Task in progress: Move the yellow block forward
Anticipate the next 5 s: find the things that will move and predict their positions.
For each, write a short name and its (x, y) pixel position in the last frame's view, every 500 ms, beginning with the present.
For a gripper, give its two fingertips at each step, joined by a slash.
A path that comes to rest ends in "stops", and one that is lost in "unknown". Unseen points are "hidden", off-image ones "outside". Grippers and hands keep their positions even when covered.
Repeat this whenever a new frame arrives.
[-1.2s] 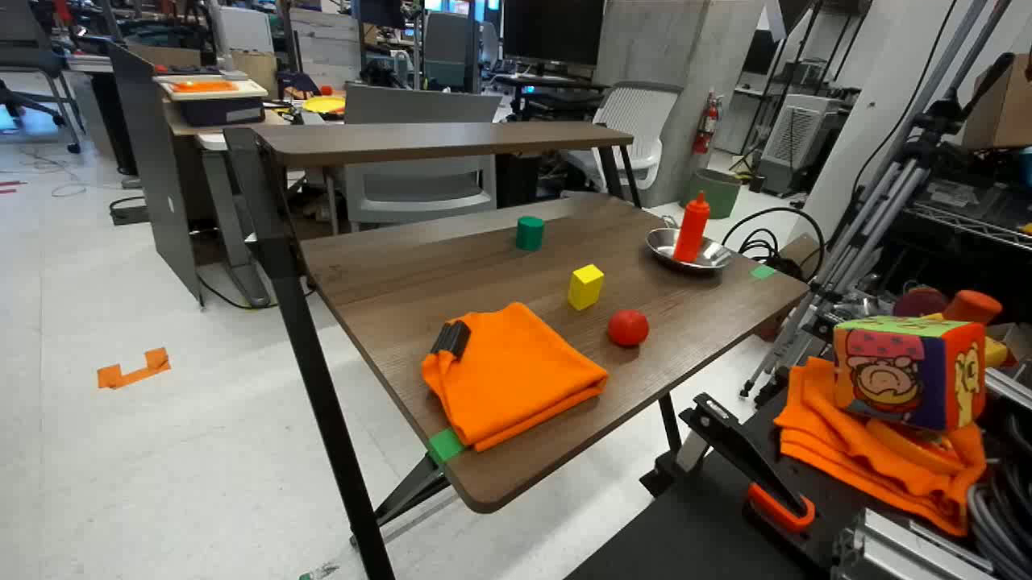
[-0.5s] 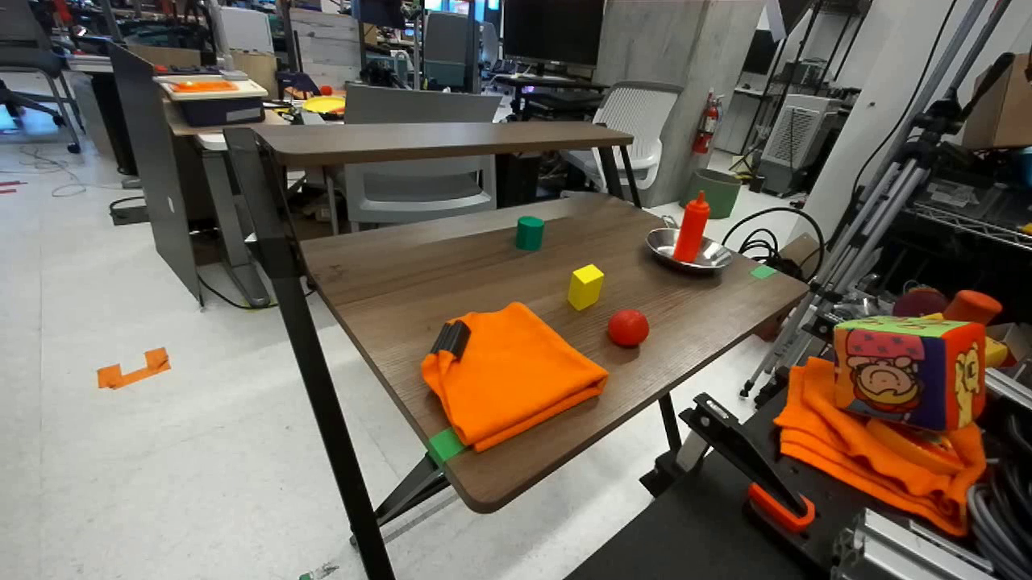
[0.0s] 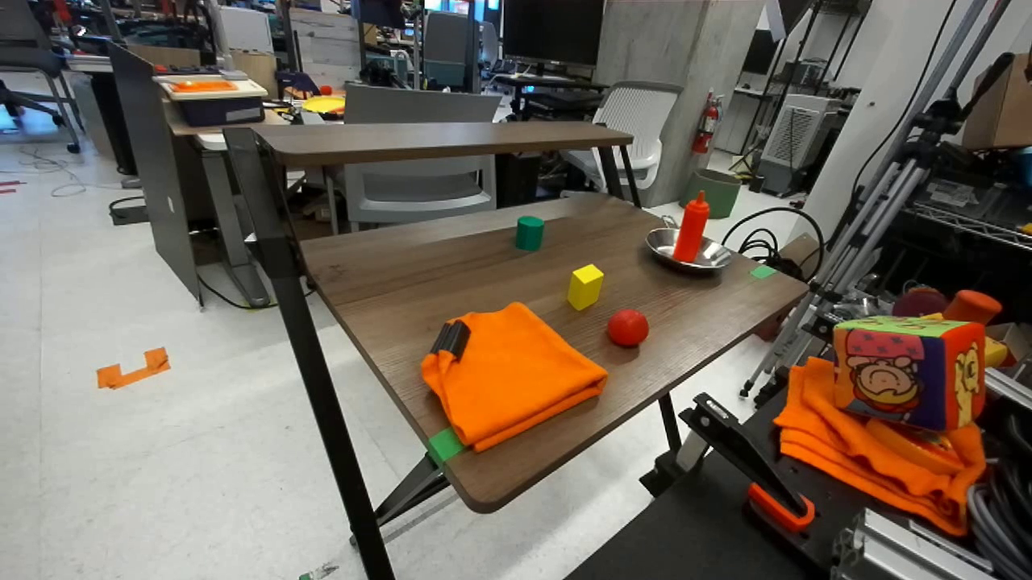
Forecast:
yellow block: (585, 287) (585, 287) (585, 287) (585, 287) (585, 287) (585, 287) (583, 287) (561, 249) (500, 189) (481, 206) (468, 235)
gripper: outside (871, 7)/outside (706, 117)/(633, 124) (623, 181)/(555, 189) (603, 231)/(540, 247) (604, 260)/(543, 280) (600, 279)/(557, 294) (580, 250)/(550, 256) (515, 178)/(484, 176) (479, 237)/(448, 236) (481, 248)/(435, 248)

